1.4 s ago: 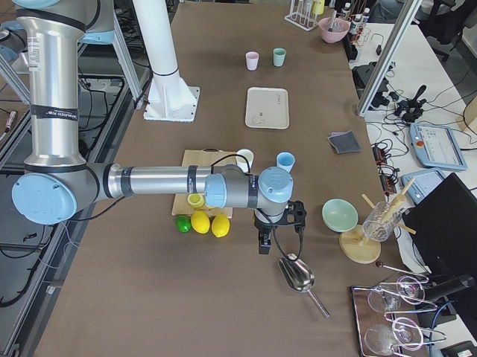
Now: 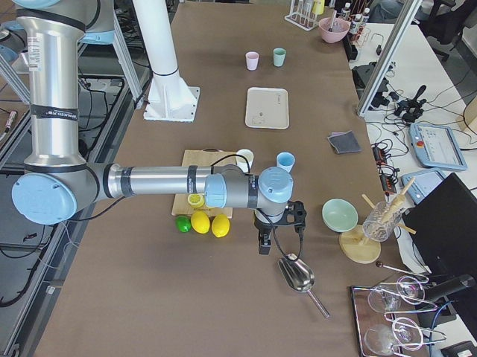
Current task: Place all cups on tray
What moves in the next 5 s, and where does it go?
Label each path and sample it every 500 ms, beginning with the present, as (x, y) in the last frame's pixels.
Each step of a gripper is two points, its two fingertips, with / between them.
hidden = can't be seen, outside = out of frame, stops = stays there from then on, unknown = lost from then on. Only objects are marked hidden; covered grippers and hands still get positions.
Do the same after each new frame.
robot's left gripper: outside outside outside outside outside outside outside/(268, 2) (263, 11)/(264, 16) (260, 20)/(261, 25) (257, 25)/(258, 30) (253, 32)/(254, 38)
robot's right gripper: (262, 223)/(262, 249) (262, 223)/(262, 248) (262, 223)/(262, 248) (262, 222)/(262, 248) (269, 210)/(272, 235) (272, 199)/(273, 223) (269, 173)/(268, 194) (259, 145)/(257, 163) (253, 138)/(251, 155) (247, 149)/(245, 166) (245, 158)/(244, 175)

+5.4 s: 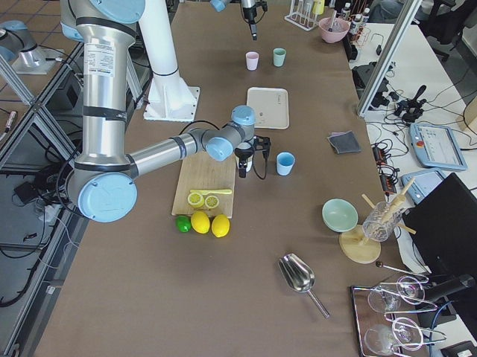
cream cup: (244, 161) (244, 158) (244, 152) (248, 140) (253, 127) (256, 116) (258, 109) (261, 108) stops
pink cup: (252, 61) (252, 61) (252, 61) (252, 60) (252, 60) (252, 60) hidden hidden hidden hidden (256, 90)
robot's left gripper: (252, 33)/(254, 38) (252, 33)/(253, 39) (250, 40)/(252, 46) (251, 50)/(251, 54) (250, 56)/(250, 57) (253, 56)/(253, 56) (259, 62)/(259, 62) (256, 77)/(257, 77) (255, 83)/(255, 83) (255, 85)/(255, 86) (255, 81)/(257, 85)
robot's right gripper: (244, 160)/(243, 177) (242, 164)/(241, 169) (243, 157)/(243, 157) (251, 144)/(251, 144) (255, 130)/(255, 131) (254, 118)/(254, 119) (257, 112)/(257, 113) (259, 110)/(259, 111) (262, 111)/(261, 115) (268, 99)/(266, 112) (286, 106)/(285, 121)

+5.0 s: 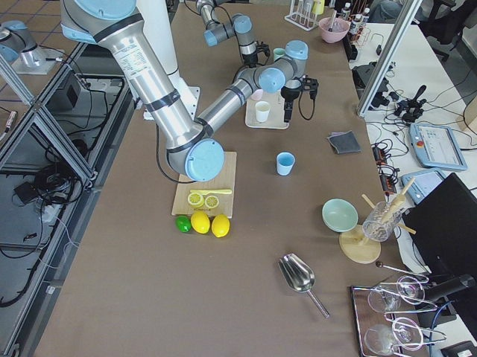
blue cup: (285, 164) (285, 164) (285, 164) (285, 164) (285, 163) (284, 159) (290, 144) (297, 128) (300, 114) (290, 108) (284, 106)
robot's left gripper: (255, 80)/(257, 85) (264, 62)/(267, 70) (273, 42)/(274, 50) (280, 31)/(279, 40) (283, 37)/(283, 45) (284, 39)/(284, 48) (282, 41)/(282, 49) (278, 50)/(278, 55) (280, 52)/(280, 52) (288, 53)/(288, 53) (284, 65)/(284, 65)
robot's right gripper: (287, 107)/(286, 122) (291, 143)/(293, 159) (283, 163)/(286, 180) (278, 165)/(281, 182) (278, 166)/(280, 179) (284, 162)/(284, 164) (293, 148)/(293, 148) (299, 132)/(300, 133) (301, 115)/(301, 116) (289, 107)/(289, 107) (283, 110)/(283, 111)

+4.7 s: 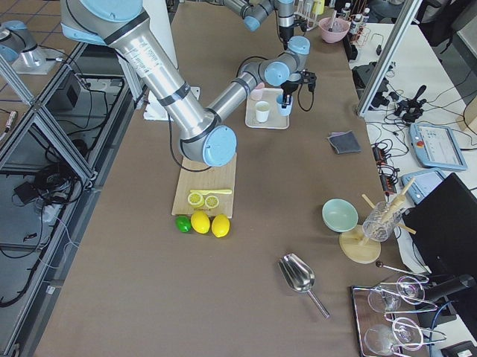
robot's left gripper: (287, 58)/(287, 58) (280, 70)/(280, 70) (273, 78)/(273, 78) (270, 83)/(271, 83) (274, 85)/(274, 86) (282, 68)/(285, 75) (290, 38)/(291, 46) (291, 14)/(290, 22) (289, 3)/(289, 11) outside outside
robot's right gripper: (283, 107)/(283, 108) (281, 111)/(281, 111) (278, 111)/(278, 111) (284, 101)/(284, 113) (293, 98)/(292, 113) (300, 104)/(300, 120) (308, 118)/(310, 135) (306, 147)/(309, 165) (300, 179)/(303, 199) (283, 206)/(287, 230) (268, 227)/(270, 254)

